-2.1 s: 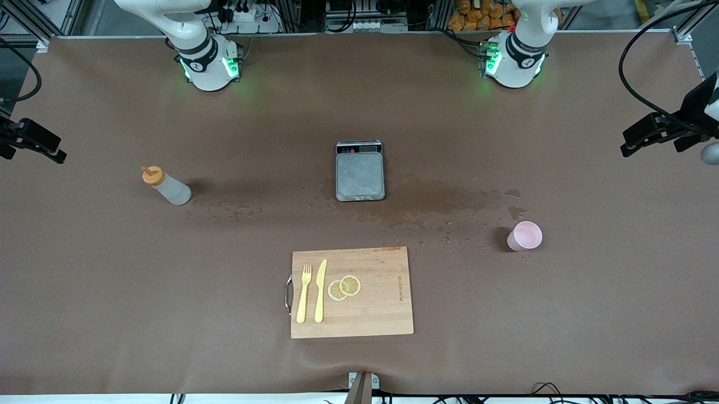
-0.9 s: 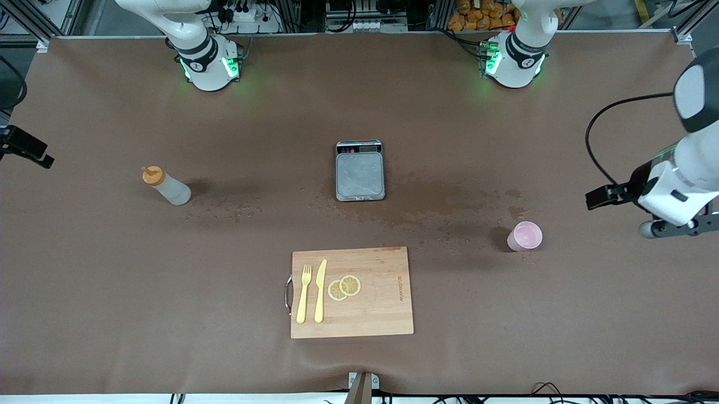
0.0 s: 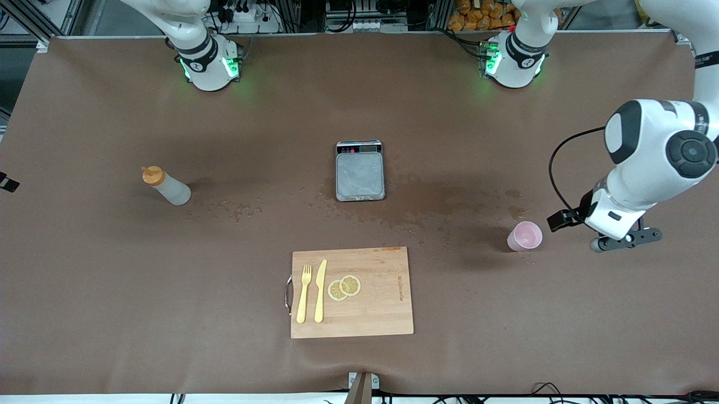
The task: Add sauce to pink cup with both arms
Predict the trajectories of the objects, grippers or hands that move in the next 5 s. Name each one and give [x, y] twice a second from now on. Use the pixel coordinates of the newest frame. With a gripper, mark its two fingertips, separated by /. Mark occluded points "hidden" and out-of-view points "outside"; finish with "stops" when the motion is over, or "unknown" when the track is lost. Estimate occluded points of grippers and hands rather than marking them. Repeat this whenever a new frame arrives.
pink cup: [525, 237] [525, 237] [525, 237] [525, 237] [522, 236] [483, 231] [430, 201] [376, 170] [358, 168] stops
robot's left gripper: [553, 229]/[587, 222] [540, 232]/[573, 225] [527, 239]/[556, 233] [527, 237]/[546, 233] [534, 235]/[534, 235] [494, 230]/[495, 229] [417, 188]/[418, 187] [381, 159]/[382, 159] [366, 158]/[367, 158] [360, 168]/[372, 161] [396, 202]/[423, 183]
robot's right gripper: outside/[14, 188] [14, 181]/[39, 194] [27, 176]/[45, 194] [59, 170]/[72, 192] [92, 174]/[102, 197] [118, 180]/[126, 203] [135, 178]/[143, 201] [146, 176]/[152, 200] [153, 172]/[161, 196] [159, 172]/[168, 195] [164, 172]/[171, 188]

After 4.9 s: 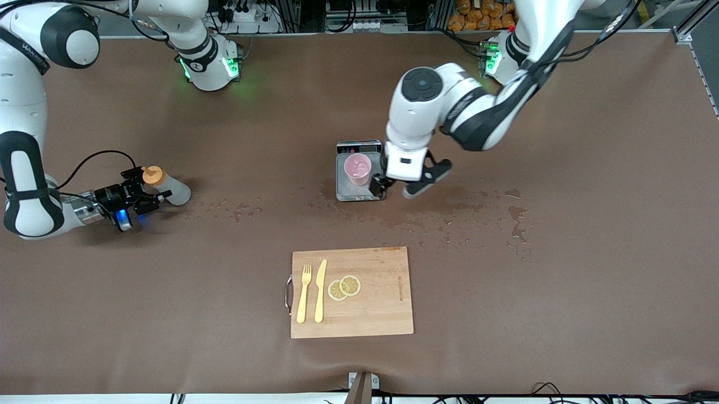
sauce bottle with orange cap: [167, 186] [163, 187] [160, 187] [160, 187] [161, 187] [171, 178] [199, 173] [236, 165] [259, 160] [271, 152] [273, 145]
robot's left gripper: [379, 195]/[405, 178] [460, 225]/[491, 206] [545, 220]/[582, 206] [596, 186]/[640, 177] [624, 151]/[669, 142] [620, 146]/[666, 137] [617, 148]/[662, 140] [615, 149]/[660, 140] [609, 149]/[653, 141] stops
robot's right gripper: [162, 170]/[170, 191] [164, 173]/[170, 186] [154, 173]/[161, 188] [150, 175]/[158, 189] [154, 173]/[163, 187] [175, 165]/[186, 182] [200, 161]/[210, 178] [239, 151]/[245, 168] [261, 141]/[264, 159] [277, 135]/[278, 152] [287, 133]/[286, 150]

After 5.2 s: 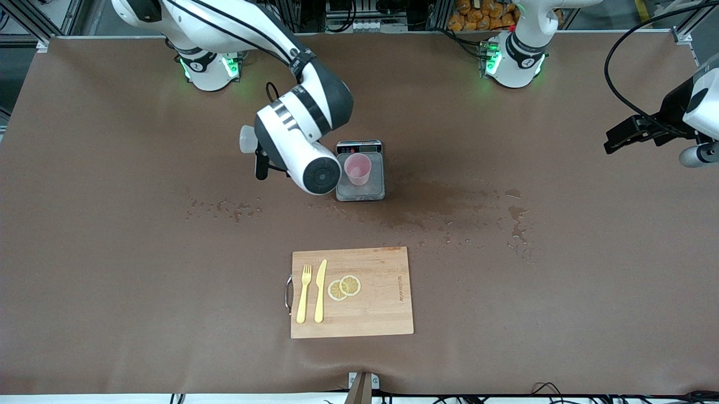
sauce bottle with orange cap: [273, 143] [275, 141] [274, 148] [272, 154] [270, 161] [232, 164] [188, 168] [147, 177] [146, 184] [153, 192] [160, 193]
robot's right gripper: [288, 133]/[287, 150] [289, 128]/[287, 146] [290, 132]/[288, 149] [290, 136]/[288, 153] [278, 145]/[278, 162] [244, 149]/[248, 167] [188, 154]/[196, 172] [143, 160]/[154, 177] [133, 173]/[142, 188] [144, 178]/[150, 190] [152, 179]/[157, 191]

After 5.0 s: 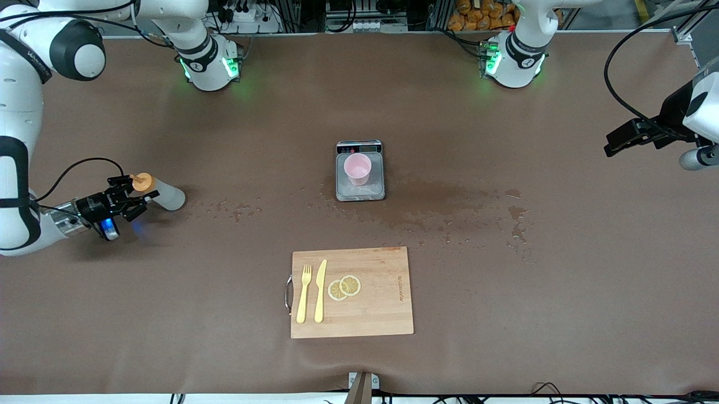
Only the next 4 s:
robot's left gripper: [608, 153]/[653, 145] [616, 154]/[660, 145] [620, 155]/[665, 147] [620, 155]/[665, 148] [619, 156]/[665, 149] [619, 156]/[664, 149] [619, 157]/[663, 149] [619, 155]/[664, 148] [621, 147]/[668, 141]
robot's right gripper: [152, 179]/[158, 191] [141, 180]/[151, 204] [109, 193]/[117, 219] [100, 196]/[118, 221] [79, 191]/[108, 210] [72, 178]/[110, 190] [50, 158]/[90, 164] [25, 147]/[65, 153] [5, 155]/[50, 162]

